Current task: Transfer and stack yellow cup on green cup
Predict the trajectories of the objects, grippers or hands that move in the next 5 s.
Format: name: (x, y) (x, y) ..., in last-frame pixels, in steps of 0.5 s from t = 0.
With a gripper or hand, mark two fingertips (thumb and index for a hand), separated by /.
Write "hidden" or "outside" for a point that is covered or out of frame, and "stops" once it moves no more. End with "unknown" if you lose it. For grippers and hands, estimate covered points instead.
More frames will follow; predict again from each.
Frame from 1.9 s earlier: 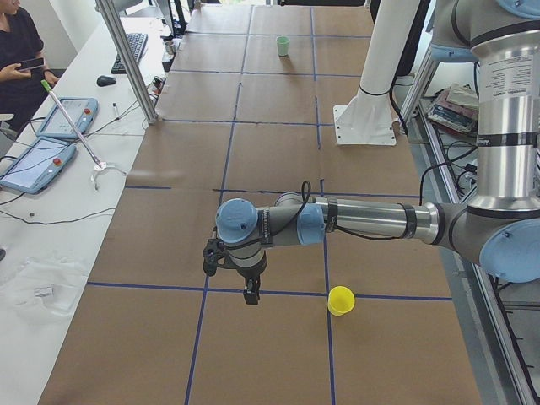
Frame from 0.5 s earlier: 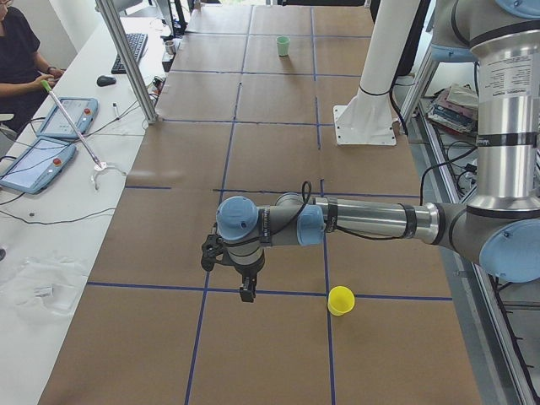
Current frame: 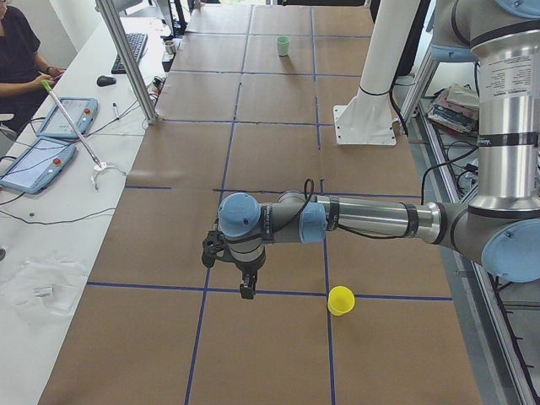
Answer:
robot's left gripper: (252, 292)/(257, 261) (252, 260)/(255, 232) (259, 224)/(251, 202) (266, 218)/(252, 203) (292, 228)/(271, 221) (324, 236)/(298, 237) (344, 245)/(318, 253) (345, 265)/(321, 276) (347, 281)/(323, 293) (350, 292)/(326, 305) (352, 296)/(328, 309)

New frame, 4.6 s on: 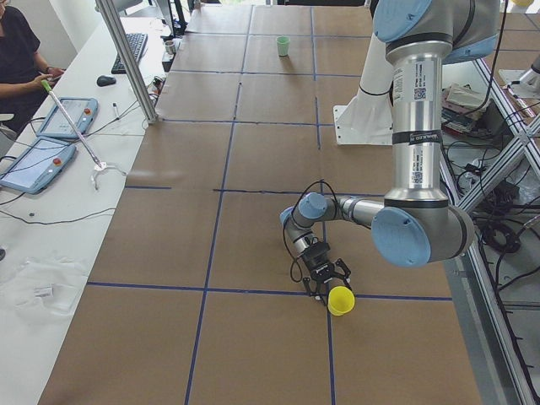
yellow cup: (341, 300) (342, 302) (343, 304) (334, 299) (297, 276) (261, 253) (227, 230) (208, 205) (206, 174) (206, 143) (227, 117)
robot's left gripper: (350, 293)/(327, 306) (352, 296)/(329, 310) (353, 304)/(331, 316) (354, 311)/(335, 320) (320, 304)/(298, 306) (271, 276)/(252, 271) (231, 242)/(218, 234) (206, 218)/(202, 208) (196, 194)/(199, 183) (199, 149)/(209, 141) (220, 121)/(232, 114)
robot's right gripper: (288, 8)/outside (288, 8)/(285, 0) (288, 9)/(285, 1) (288, 9)/(284, 1) (286, 7)/outside (285, 5)/outside (284, 5)/outside (285, 5)/outside (284, 5)/outside (280, 5)/(274, 1) (274, 17)/(268, 14)

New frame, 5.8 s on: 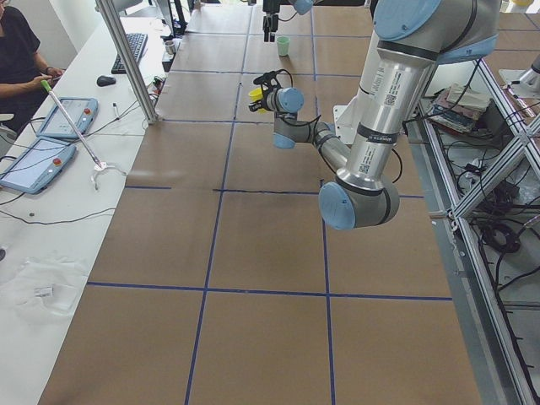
yellow cup: (259, 100) (268, 96) (277, 92) (279, 92) (281, 91) (283, 91) (283, 91) (282, 90) (279, 84) (276, 78) (272, 66)
robot's left gripper: (253, 106)/(266, 100) (264, 102)/(277, 96) (271, 98)/(284, 93) (272, 97)/(286, 94) (274, 96)/(288, 93) (275, 95)/(289, 91) (275, 94)/(289, 91) (276, 94)/(289, 91) (276, 93)/(292, 89) stops
robot's right gripper: (271, 44)/(266, 44) (274, 57)/(270, 56) (273, 66)/(271, 64) (277, 75)/(274, 72) (282, 84)/(279, 81) (282, 87)/(280, 83) (283, 89)/(281, 86) (282, 89)/(282, 88) (281, 89)/(281, 89) (279, 83)/(279, 83) (270, 62)/(270, 62)

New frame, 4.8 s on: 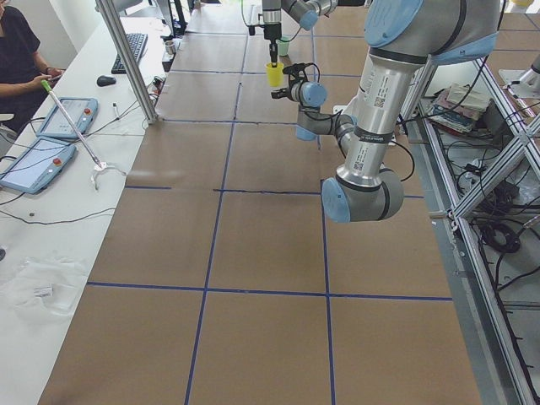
yellow cup: (274, 74) (268, 54) (268, 44) (272, 38) (276, 32) (280, 30) (281, 31) (282, 34) (283, 38) stops
hand on the left: (46, 76)/(52, 78) (46, 77)/(52, 79) (46, 77)/(52, 79) (46, 76)/(52, 79) (46, 76)/(52, 79) (46, 76)/(52, 79) (46, 77)/(52, 79) (48, 75)/(55, 78) (50, 74)/(58, 77) (53, 72)/(61, 76) (55, 70)/(64, 73)
robot's left gripper: (275, 93)/(294, 88) (273, 97)/(291, 92) (270, 101)/(288, 96) (269, 107)/(286, 100) (269, 107)/(286, 101) (269, 107)/(286, 101) (268, 107)/(285, 100) (268, 107)/(285, 100) (268, 106)/(285, 100) (267, 107)/(284, 101) (256, 118)/(272, 110)
robot's right gripper: (274, 73)/(274, 73) (267, 51)/(268, 51) (271, 40)/(271, 39) (276, 28)/(276, 28) (280, 29)/(280, 28) (283, 29)/(283, 29) (284, 30)/(284, 29) (285, 31)/(285, 30) (285, 33)/(286, 31) (282, 33)/(288, 26) (279, 32)/(285, 25)

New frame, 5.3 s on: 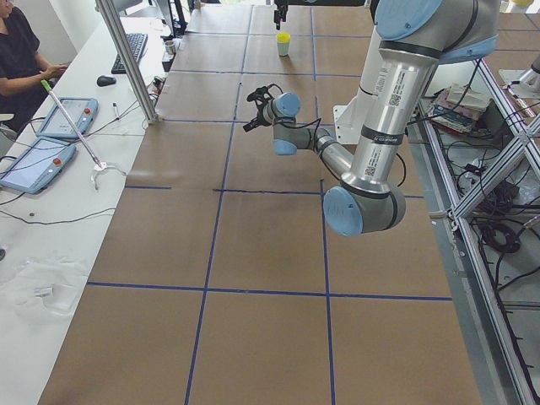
hand on the left: (56, 68)/(65, 71) (58, 69)/(66, 68) (59, 70)/(67, 69) (59, 70)/(67, 70) (57, 72)/(64, 74) (51, 77)/(59, 85) (46, 82)/(53, 97) (46, 83)/(54, 97) (47, 83)/(56, 96) stops
robot's left gripper: (247, 129)/(263, 119) (231, 159)/(245, 147) (221, 187)/(232, 170) (202, 222)/(217, 205) (194, 282)/(213, 256) (242, 311)/(250, 278) (267, 301)/(267, 268) (274, 288)/(272, 257) (275, 290)/(274, 259) (272, 291)/(275, 260) (270, 289)/(273, 258)
robot's right gripper: (279, 32)/(284, 25) (277, 28)/(281, 21) (274, 20)/(277, 13) (274, 14)/(277, 8) (275, 9)/(277, 3) (276, 9)/(277, 2) (276, 9)/(277, 2) (277, 11)/(278, 5) stops

